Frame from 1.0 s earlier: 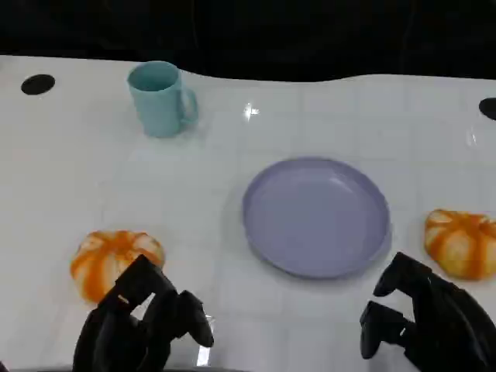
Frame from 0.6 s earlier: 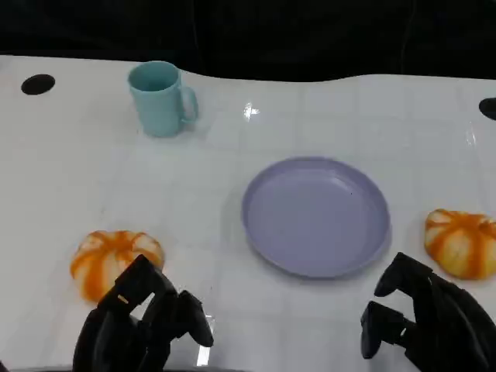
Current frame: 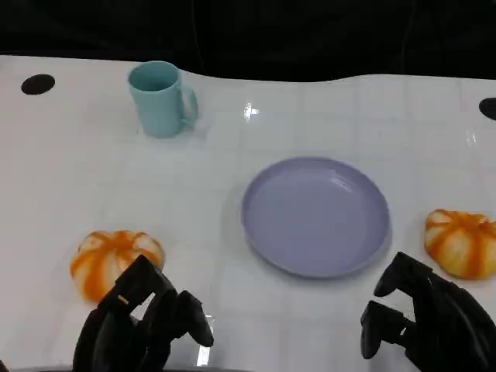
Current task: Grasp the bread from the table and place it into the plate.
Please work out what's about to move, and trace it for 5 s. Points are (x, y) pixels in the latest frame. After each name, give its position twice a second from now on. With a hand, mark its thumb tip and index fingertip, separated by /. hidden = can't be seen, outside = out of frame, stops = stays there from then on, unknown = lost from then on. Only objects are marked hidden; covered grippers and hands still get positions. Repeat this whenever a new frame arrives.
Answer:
orange striped bread bun: (117, 267) (117, 267) (117, 267) (117, 267) (117, 267) (117, 267) (118, 264) (121, 255) (126, 229) (159, 186) (228, 156)
left robot hand: (209, 344)/(174, 295) (202, 314)/(195, 249) (173, 331)/(175, 236) (141, 330)/(142, 221) (118, 313)/(129, 216) (116, 297)/(139, 230) (123, 281)/(135, 231) (128, 269)/(140, 231) (136, 251)/(142, 212) (171, 214)/(172, 173) (237, 187)/(240, 144)

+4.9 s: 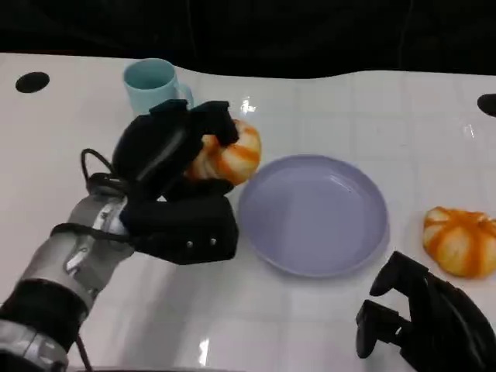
orange striped bread bun: (219, 153) (285, 174) (305, 183) (305, 199) (297, 205) (290, 212) (282, 218) stops
left robot hand: (230, 185)/(231, 142) (283, 202)/(298, 160) (302, 203)/(320, 167) (301, 215)/(329, 170) (287, 216)/(314, 165) (274, 218)/(299, 160) (260, 220)/(284, 155) (245, 288)/(225, 235) (219, 346)/(186, 295) (217, 343)/(184, 294) (212, 346)/(180, 294)

